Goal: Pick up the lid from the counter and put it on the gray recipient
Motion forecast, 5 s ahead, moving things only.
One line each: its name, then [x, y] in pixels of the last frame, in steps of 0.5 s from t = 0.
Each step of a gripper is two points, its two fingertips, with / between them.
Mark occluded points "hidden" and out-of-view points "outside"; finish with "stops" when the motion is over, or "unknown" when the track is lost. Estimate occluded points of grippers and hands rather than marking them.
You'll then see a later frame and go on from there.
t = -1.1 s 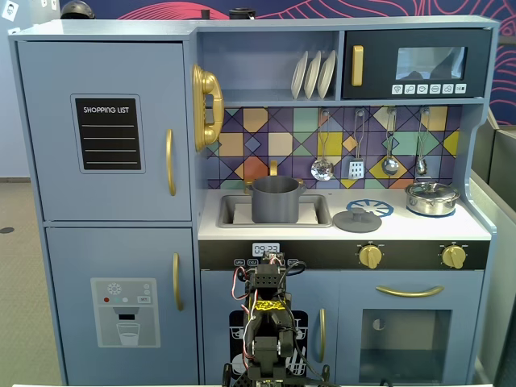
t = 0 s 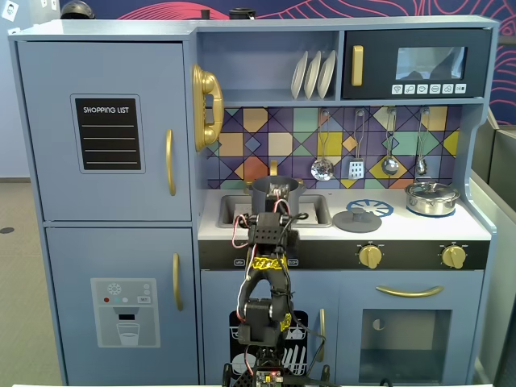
gray pot lid: [357, 220] [357, 220] [357, 220] [357, 220] [357, 220] [358, 220] [359, 220] [347, 206] [333, 189] [318, 175] [303, 178]
black robot gripper: [275, 211]/[281, 211] [315, 212]/[330, 210] [336, 213]/[354, 211] [344, 215]/[362, 213] [351, 214]/[369, 213] [354, 214]/[370, 213] [355, 214]/[365, 214] [344, 199]/[353, 200] [329, 181]/[338, 182] [314, 167]/[323, 168] [298, 170]/[307, 170]

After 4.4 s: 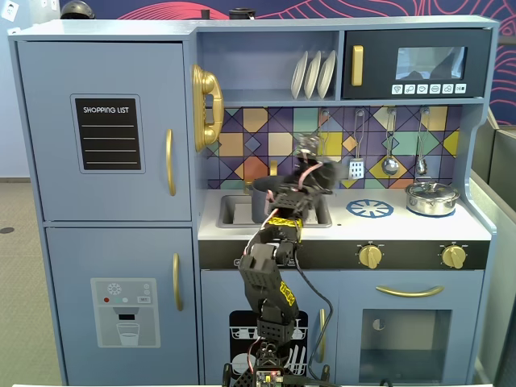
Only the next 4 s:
gray pot lid: [321, 175] [306, 178] [291, 180] [278, 182] stops
black robot gripper: [317, 167]/[326, 168] [301, 169]/[310, 170] [286, 172]/[295, 172] [273, 174]/[283, 174] [268, 173]/[285, 173] [265, 210]/[280, 210] [269, 268]/[281, 269] [269, 272]/[277, 273] [268, 276]/[274, 276]

